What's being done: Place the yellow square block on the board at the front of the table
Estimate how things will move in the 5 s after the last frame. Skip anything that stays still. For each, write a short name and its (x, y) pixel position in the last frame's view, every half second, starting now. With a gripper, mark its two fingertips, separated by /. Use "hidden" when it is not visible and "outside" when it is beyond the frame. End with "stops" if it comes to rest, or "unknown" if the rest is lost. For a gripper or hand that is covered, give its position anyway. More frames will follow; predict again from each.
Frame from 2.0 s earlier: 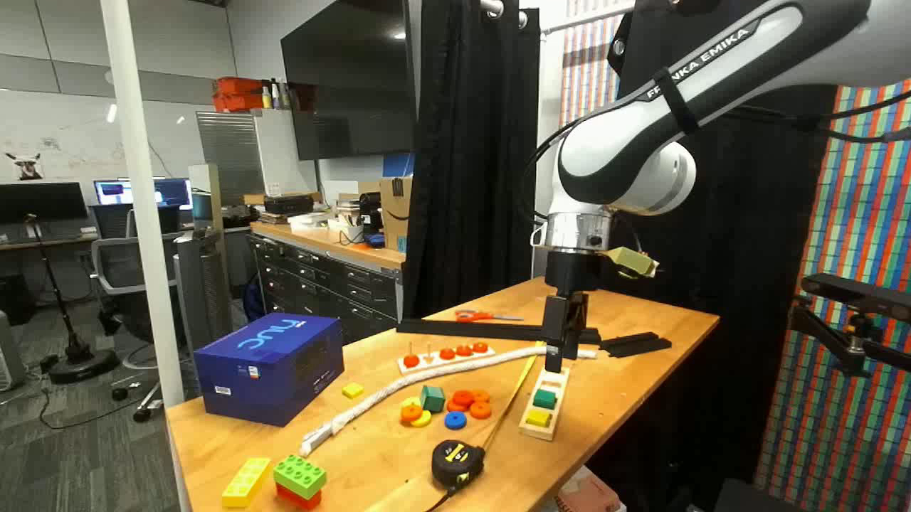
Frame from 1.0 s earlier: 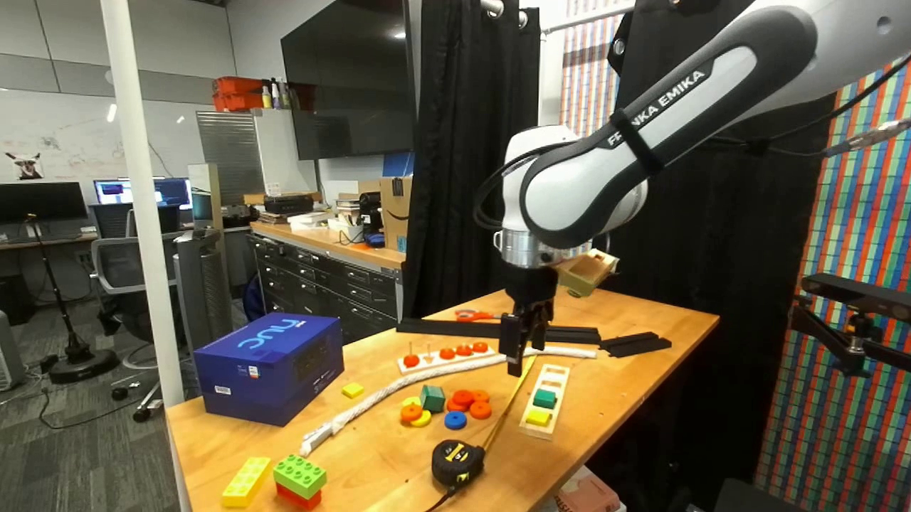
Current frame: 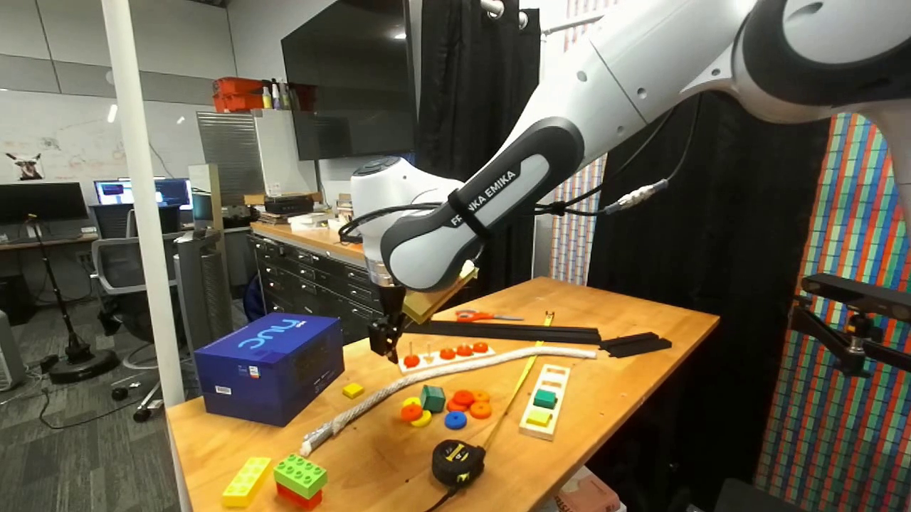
yellow square block: (353, 390) (353, 390) (353, 390) (353, 390) (353, 390) (355, 389) (355, 376) (353, 345) (385, 299) (444, 292) (498, 312)
gripper: (426, 330)/(395, 359) (402, 340)/(370, 364) (386, 357)/(352, 379) (376, 370)/(341, 390) (373, 374)/(338, 393) (365, 383)/(347, 393) (361, 380)/(349, 386) (359, 343)/(347, 349) (387, 291)/(375, 296) (452, 286)/(441, 292) (501, 311)/(492, 317)

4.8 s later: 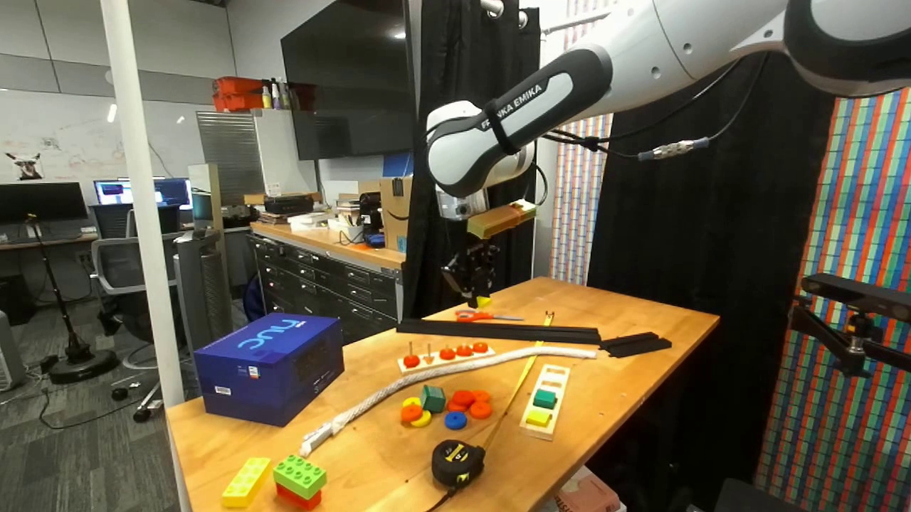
yellow square block: (481, 302) (521, 328) (538, 343) (549, 355) (549, 364) (550, 372) (550, 378) (551, 383) stops
gripper: (485, 299)/(475, 306) (521, 327)/(513, 334) (547, 347)/(542, 354) (550, 354)/(546, 360) (551, 363)/(548, 368) (549, 374)/(546, 379) (550, 379)/(547, 384) (551, 383)/(549, 388) (553, 377)/(548, 389) (552, 372)/(545, 387) (532, 324)/(518, 340)

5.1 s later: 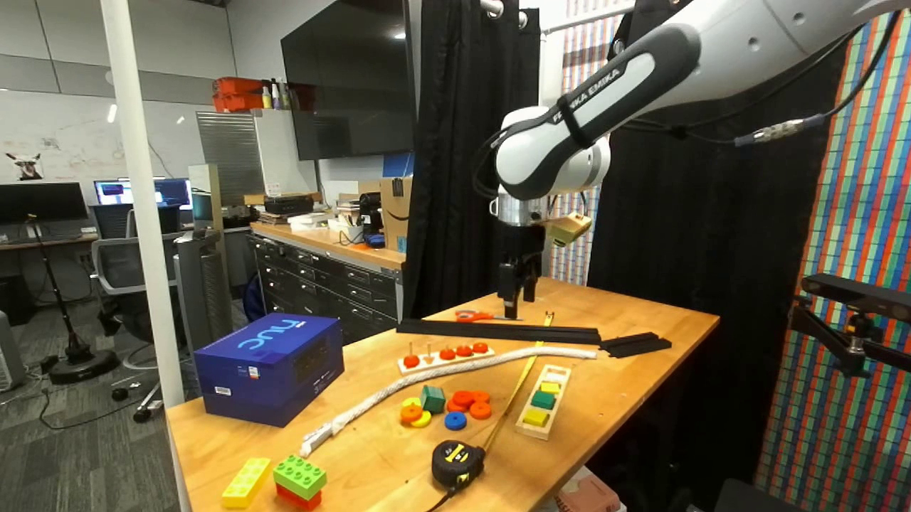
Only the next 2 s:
gripper: (529, 302)/(513, 318) (561, 218)/(529, 234) (664, 186)/(617, 207) (709, 239)/(671, 262) (712, 272)/(688, 294)

